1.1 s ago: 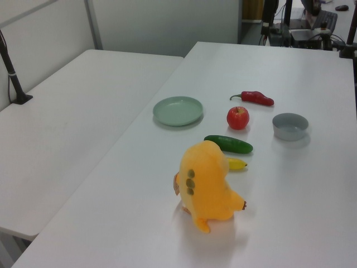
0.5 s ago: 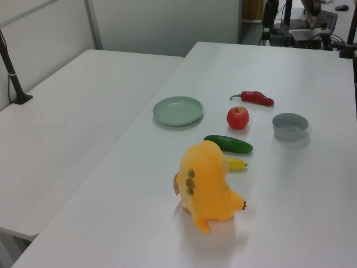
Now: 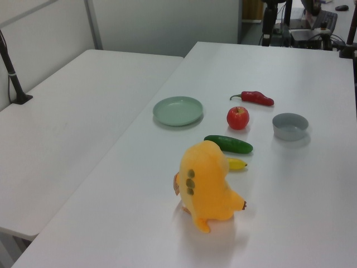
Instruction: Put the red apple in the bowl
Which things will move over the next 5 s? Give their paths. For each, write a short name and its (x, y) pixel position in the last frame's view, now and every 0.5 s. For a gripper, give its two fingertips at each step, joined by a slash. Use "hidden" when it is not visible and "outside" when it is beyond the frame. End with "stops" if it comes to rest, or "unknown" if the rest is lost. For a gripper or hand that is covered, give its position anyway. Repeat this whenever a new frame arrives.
red apple: (238, 118) (238, 118) (238, 118) (238, 118) (238, 118) (238, 117) (237, 113) (244, 90) (271, 72) (288, 93) (291, 116)
gripper: (268, 38)/(265, 46) (250, 50)/(246, 60) (240, 77)/(236, 88) (241, 95)/(239, 107) (243, 106)/(241, 119) (243, 110)/(242, 123) (243, 111)/(242, 122) (246, 82)/(245, 92) (277, 64)/(277, 74) (297, 90)/(299, 100) (294, 112)/(296, 123)

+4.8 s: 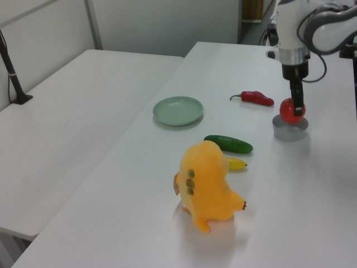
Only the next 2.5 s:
red apple: (292, 111) (289, 122) (291, 124) stops
gripper: (296, 104)/(298, 115) (293, 117)/(295, 128) (294, 115)/(295, 128) (290, 98)/(291, 112) (280, 50)/(278, 60) (274, 36)/(267, 44)

